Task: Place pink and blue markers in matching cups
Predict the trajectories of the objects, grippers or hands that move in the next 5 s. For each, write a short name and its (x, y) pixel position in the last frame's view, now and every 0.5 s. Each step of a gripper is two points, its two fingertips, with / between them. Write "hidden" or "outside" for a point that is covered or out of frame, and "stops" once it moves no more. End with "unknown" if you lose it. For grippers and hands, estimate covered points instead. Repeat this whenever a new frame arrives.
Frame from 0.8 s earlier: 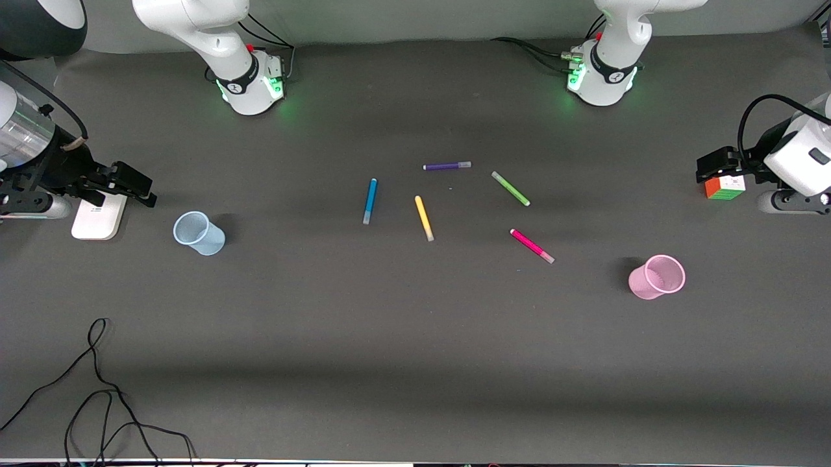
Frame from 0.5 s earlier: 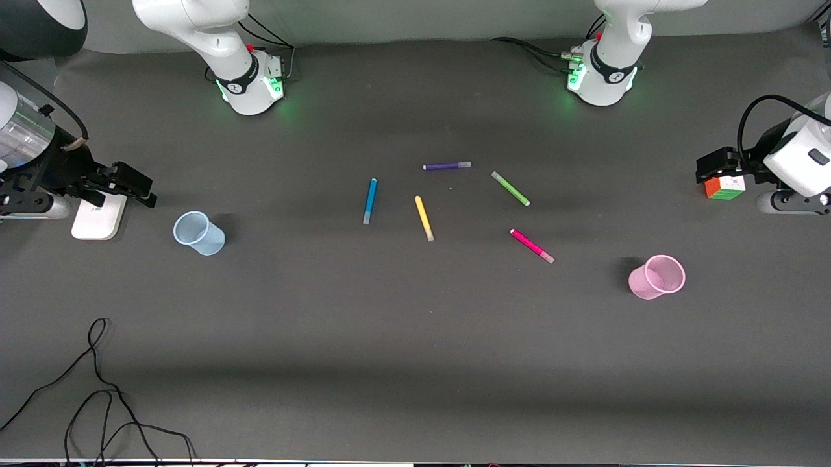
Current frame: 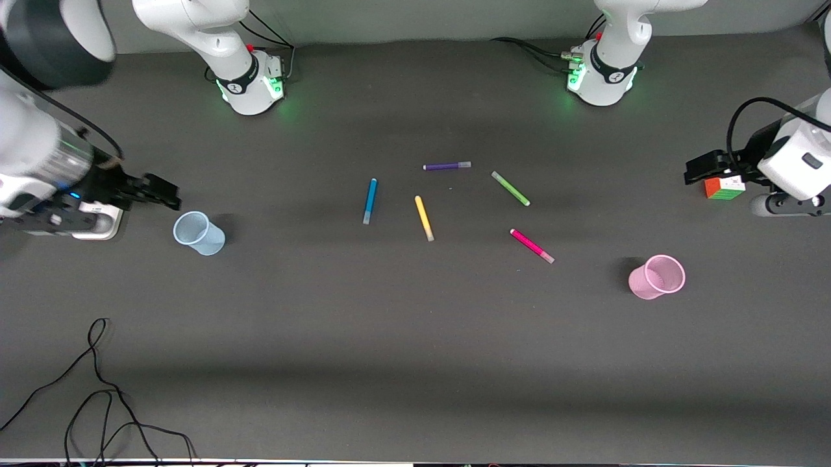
blue marker: (370, 201) (370, 201) (370, 201) (370, 201) (370, 201) (370, 201) (370, 201) (370, 201) (373, 202) (356, 200) (324, 198)
pink marker: (531, 245) (531, 245) (531, 245) (531, 245) (531, 245) (531, 245) (530, 246) (530, 250) (598, 246) (652, 240) (686, 235)
robot's left gripper: (687, 180)/(739, 177) (581, 204)/(623, 185) (522, 222)/(553, 194) (524, 236)/(550, 209) (515, 243)/(537, 220) (511, 250)/(531, 229) (515, 247)/(526, 236) (518, 245)/(522, 241) (570, 249)/(576, 244) (683, 223)/(691, 222) (683, 221)/(691, 221)
robot's right gripper: (134, 207)/(179, 206) (225, 224)/(266, 222) (313, 223)/(350, 226) (347, 225)/(379, 233) (344, 219)/(376, 227) (350, 214)/(380, 223) (353, 212)/(376, 220) (362, 215)/(372, 219) (365, 216)/(370, 218) (354, 212)/(360, 214) (312, 215)/(318, 217)

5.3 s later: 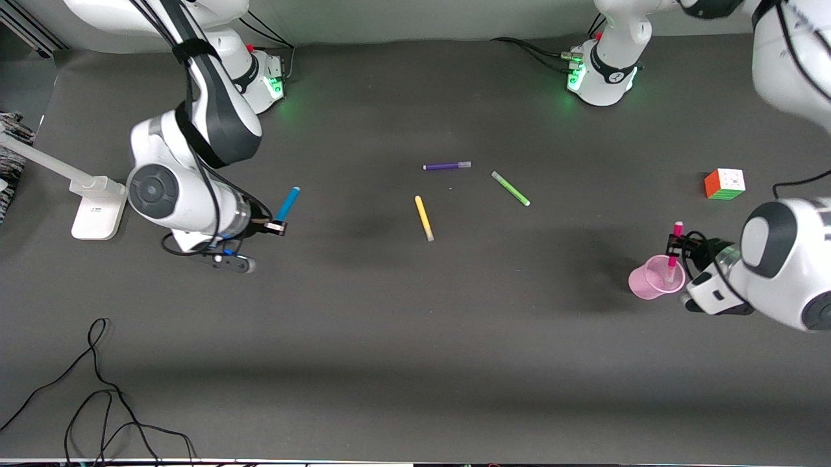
blue marker: (286, 209) (248, 209) (196, 220) (173, 233) (182, 236) (191, 235) stops
pink marker: (674, 250) (665, 257) (661, 271) stops
robot's left gripper: (672, 238)/(680, 239) (664, 245)/(671, 245) (656, 250)/(686, 251) (701, 236)/(749, 237) (711, 203)/(764, 205) (703, 183)/(760, 187) stops
robot's right gripper: (270, 227)/(277, 229) (236, 227)/(243, 228) (186, 238)/(193, 238) (153, 254)/(161, 253) (170, 250)/(177, 249) (181, 245)/(187, 244) (168, 242)/(193, 239) (150, 235)/(188, 230) (131, 217)/(176, 211) (95, 174)/(143, 168) (103, 186)/(149, 181)

